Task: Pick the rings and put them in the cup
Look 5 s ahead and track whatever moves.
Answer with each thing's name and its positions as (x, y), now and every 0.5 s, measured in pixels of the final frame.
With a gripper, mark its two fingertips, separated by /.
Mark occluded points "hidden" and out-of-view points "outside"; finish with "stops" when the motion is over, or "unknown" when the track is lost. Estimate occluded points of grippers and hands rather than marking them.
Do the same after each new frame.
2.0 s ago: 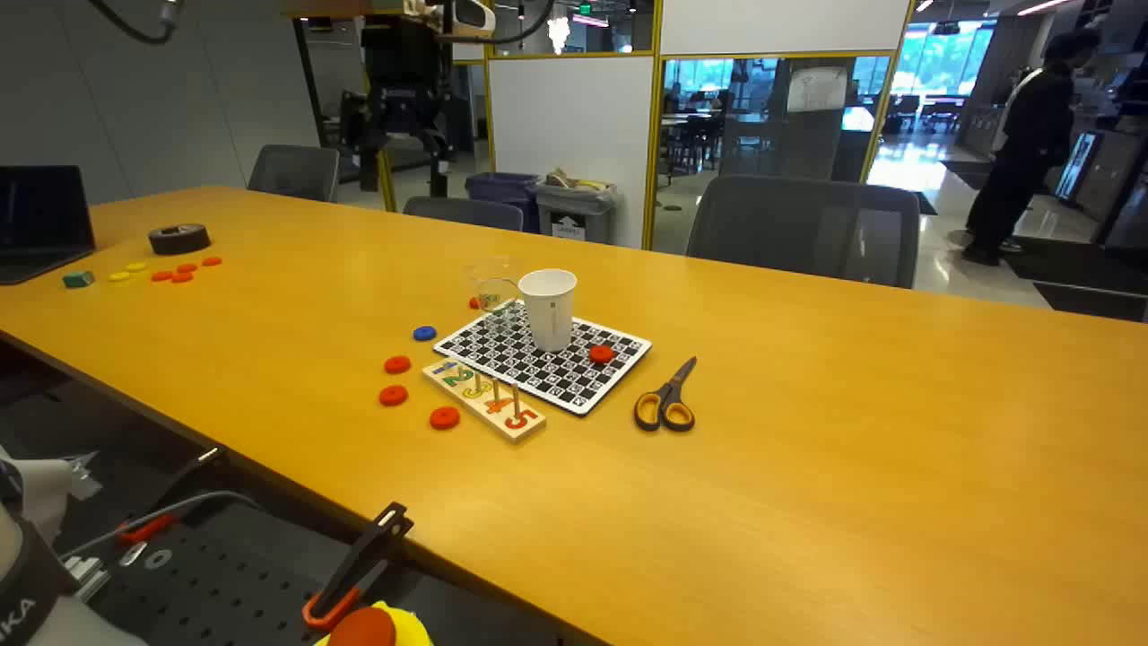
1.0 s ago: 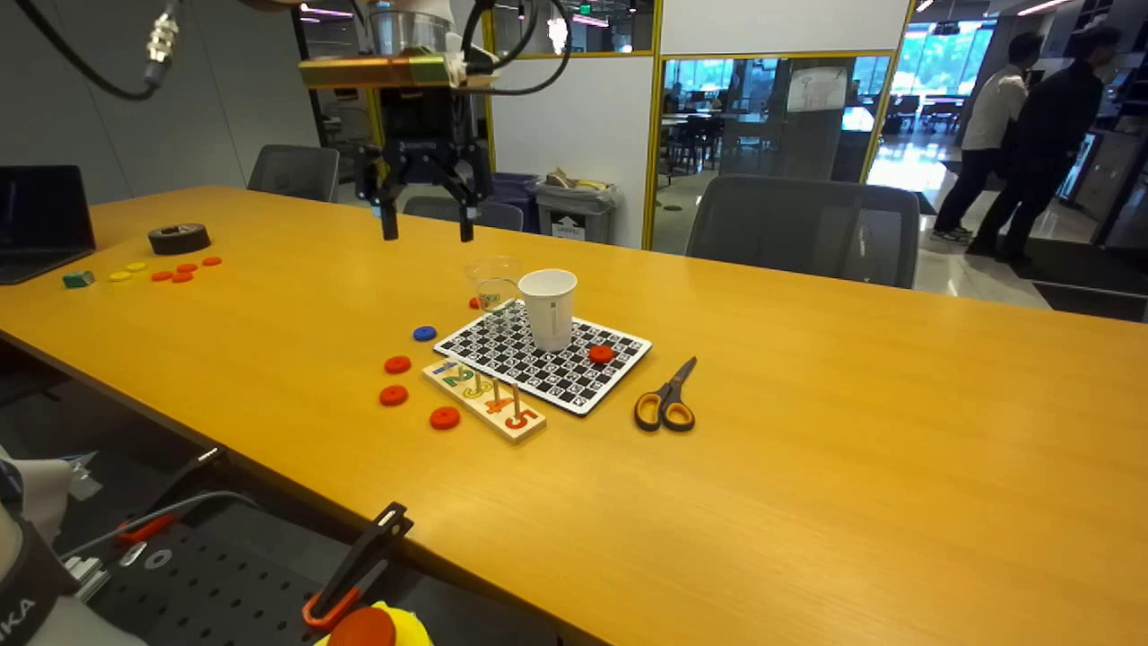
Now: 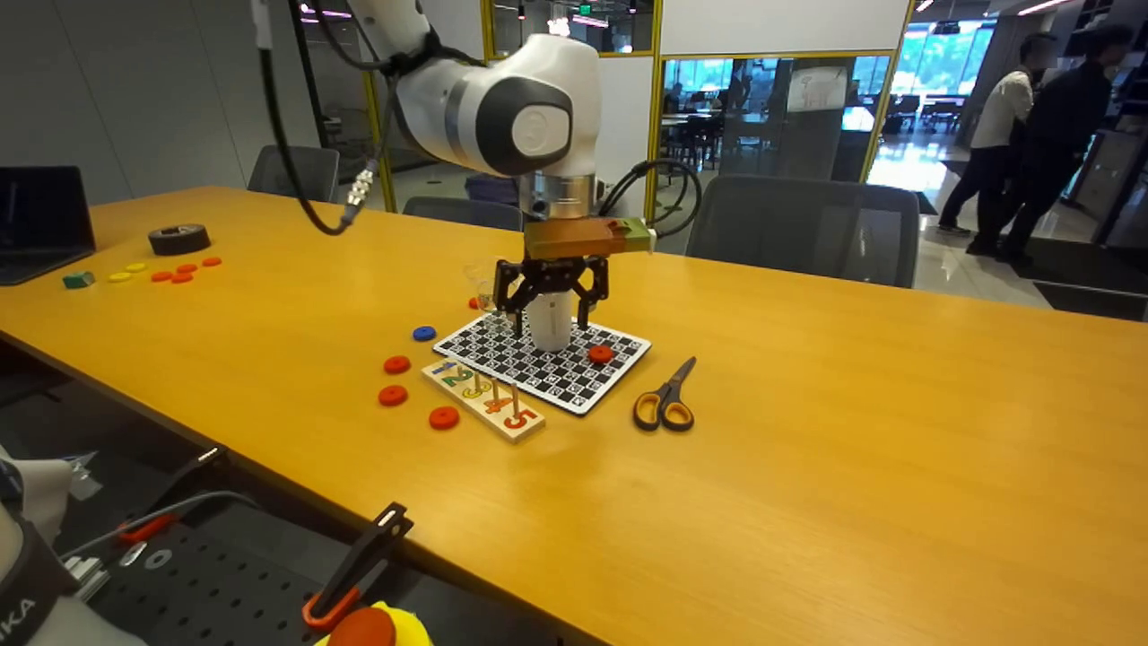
red ring: (601, 353) (601, 353) (601, 353) (601, 353) (601, 353) (606, 352) (609, 335) (591, 286) (538, 249) (521, 259) (533, 271)
gripper: (581, 328)/(522, 336) (614, 340)/(562, 350) (628, 345)/(577, 356) (635, 347)/(585, 359) (631, 348)/(581, 360) (623, 350)/(597, 357) (630, 337)/(607, 343) (617, 282)/(594, 291) (553, 249)/(526, 253) (535, 261)/(509, 263) (546, 272)/(520, 273)

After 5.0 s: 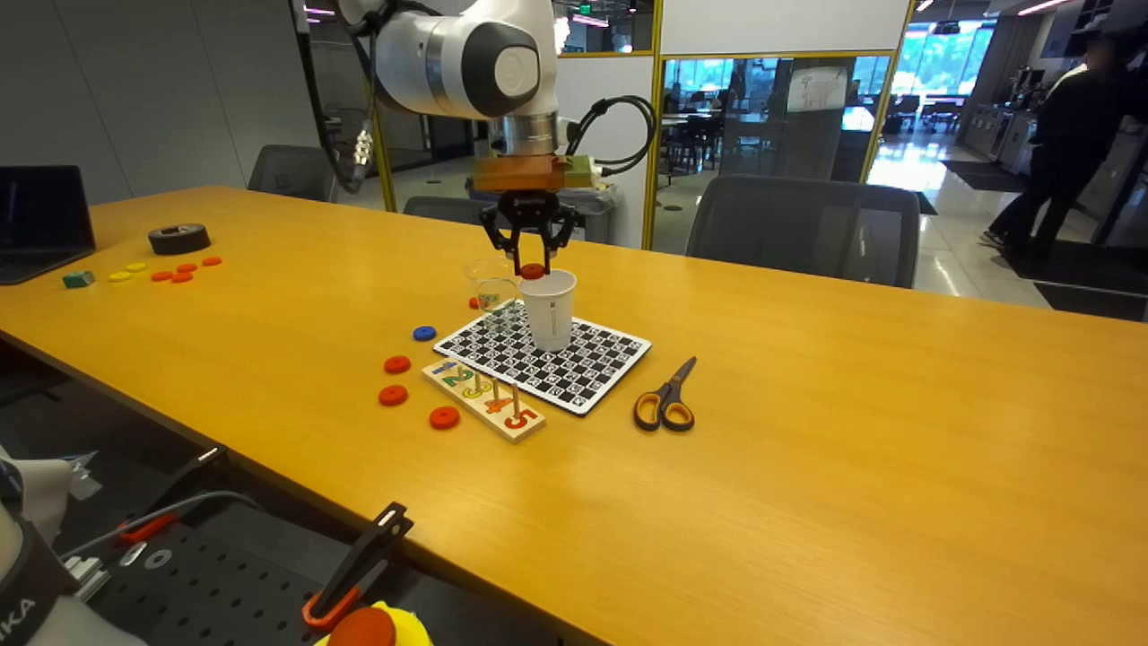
red ring: (443, 418) (443, 418) (443, 418) (443, 418) (443, 418) (443, 418) (443, 418) (443, 418) (446, 419) (463, 404) (489, 358)
gripper: (546, 272)/(520, 273) (562, 273)/(531, 274) (575, 273)/(518, 269) (509, 283)/(457, 268) (436, 339)/(392, 319) (440, 387)/(400, 360) (451, 425)/(414, 392) (462, 432)/(422, 401) (466, 432)/(435, 412) (473, 425)/(454, 414) (499, 343)/(482, 335)

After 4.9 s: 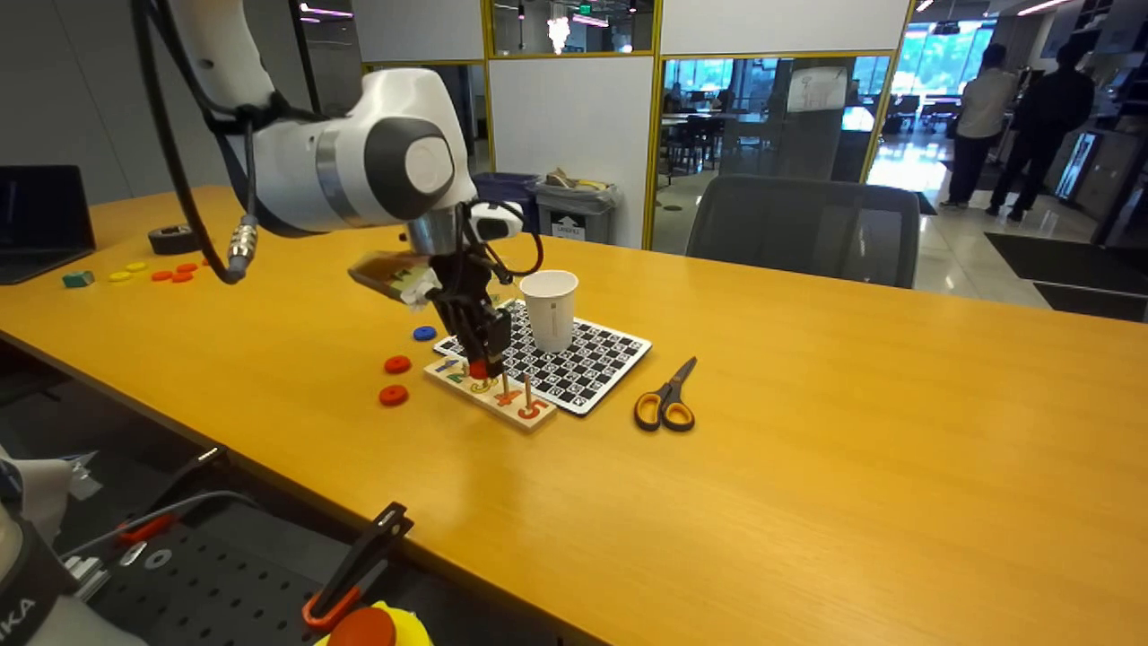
red ring: (484, 368) (500, 330) (517, 292) (533, 269) hidden hidden hidden hidden hidden hidden hidden
gripper: (495, 374)/(478, 365) (505, 276)/(490, 269) (525, 263)/(511, 255) (543, 274)/(530, 265) (559, 278)/(539, 264) (512, 269)/(485, 253) (416, 297)/(395, 277) (392, 368)/(374, 338) (396, 408)/(378, 377) stops

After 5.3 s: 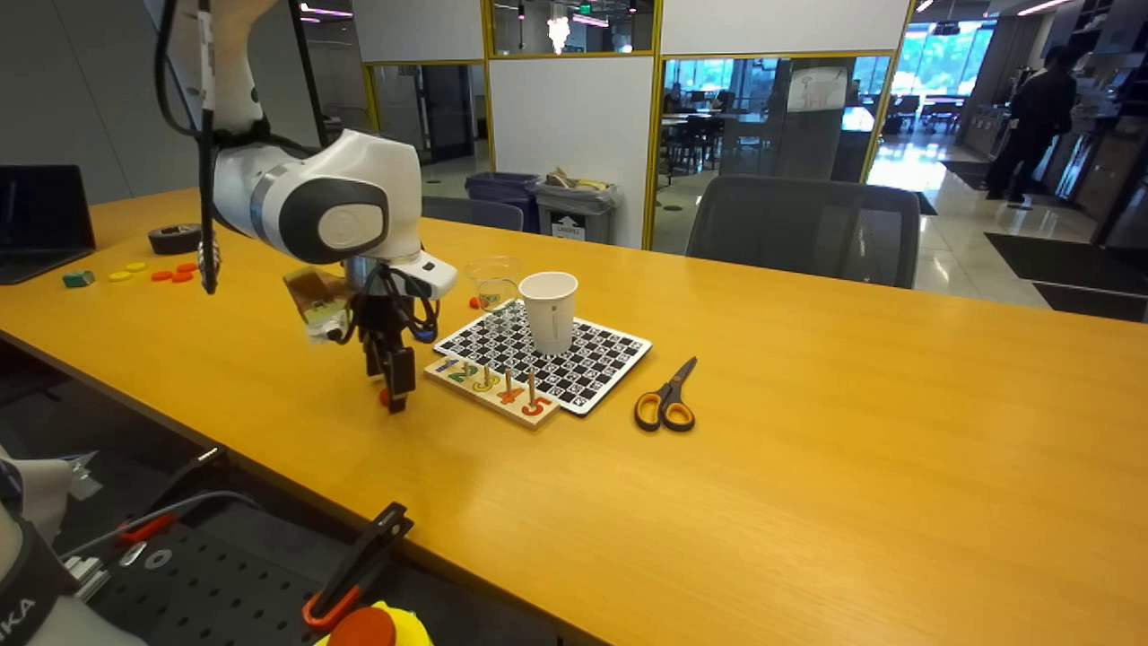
red ring: (393, 395) (393, 395) (393, 397) (411, 388) (474, 292) (509, 274) (531, 271) hidden hidden hidden hidden
gripper: (397, 407)/(375, 375) (402, 407)/(380, 375) (404, 409)/(388, 389) (417, 398)/(406, 387) (483, 294)/(473, 285) (522, 262)/(512, 253) (542, 280)/(533, 270) (549, 286)/(536, 269) (546, 277)/(529, 254) (487, 269)/(471, 246) (418, 303)/(401, 277)

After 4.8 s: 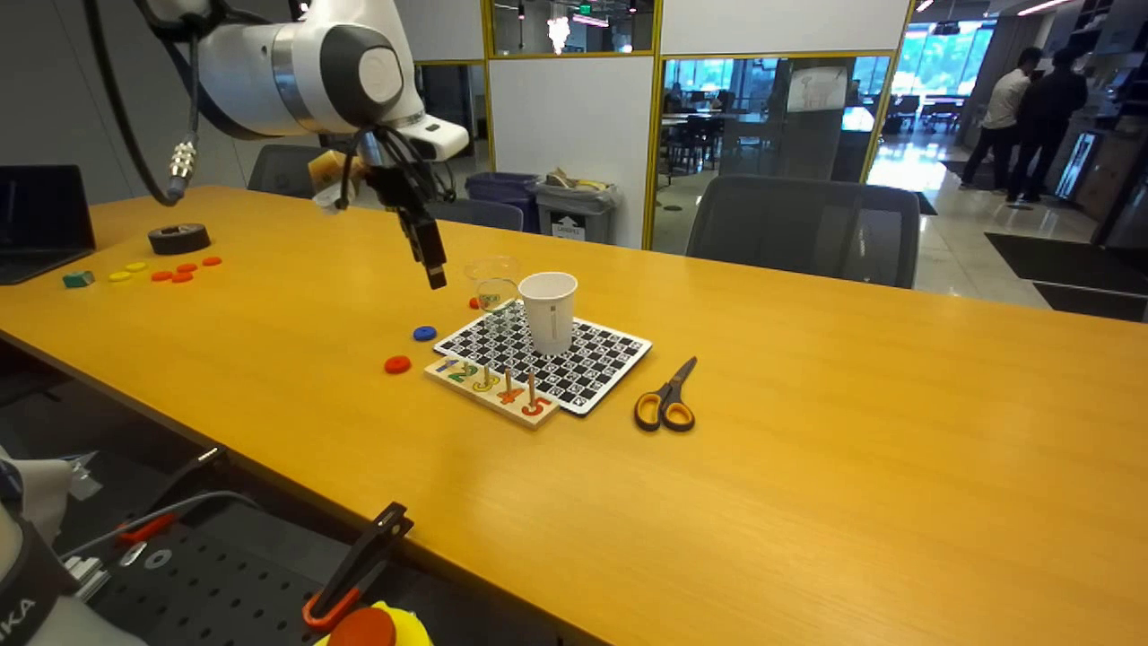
red ring: (396, 364) (396, 364) (396, 364) (396, 364) (397, 364) (398, 365) (405, 358) (444, 299) (485, 248) (538, 257) (556, 278)
gripper: (438, 286)/(422, 261) (408, 338)/(392, 312) (410, 363)/(395, 338) (407, 369)/(391, 344) (404, 372)/(388, 347) (400, 376)/(389, 357) (400, 374)/(393, 362) (430, 317)/(423, 305) (485, 255)/(477, 245) (540, 268)/(534, 257) (556, 291)/(551, 280)

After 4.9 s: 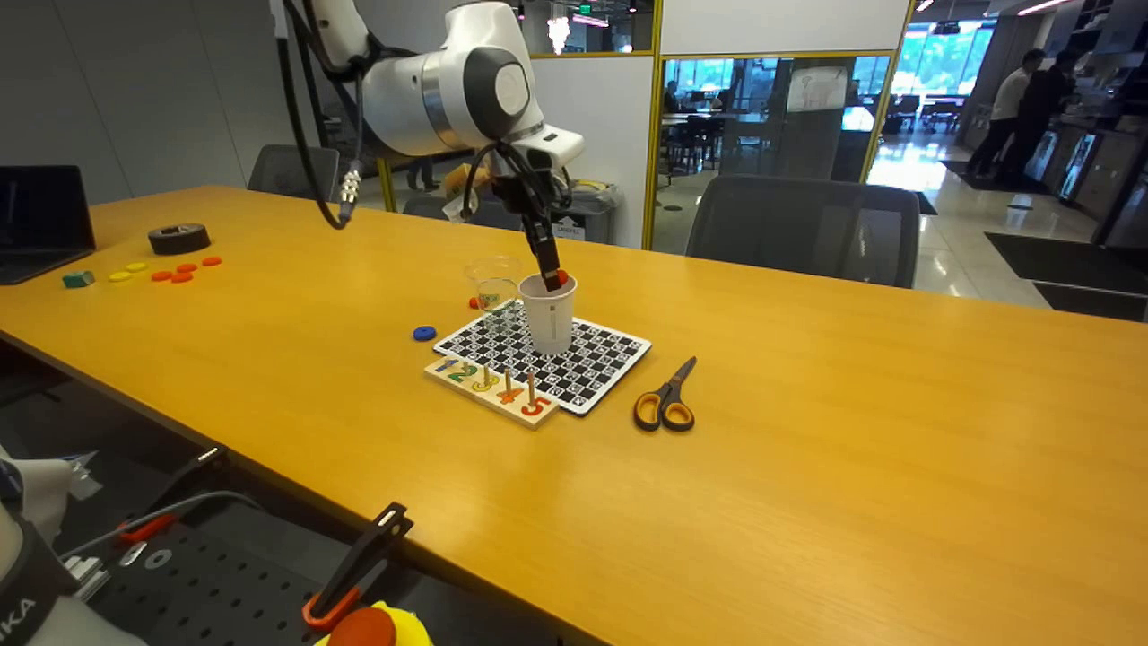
gripper: (555, 288)/(549, 277) (559, 290)/(551, 271) (549, 249)/(533, 229) (480, 212)/(452, 199) (459, 252)/(421, 241) (471, 290)/(426, 285) (482, 288)/(439, 286) (491, 291)/(450, 289) (494, 300)/(454, 297) stops

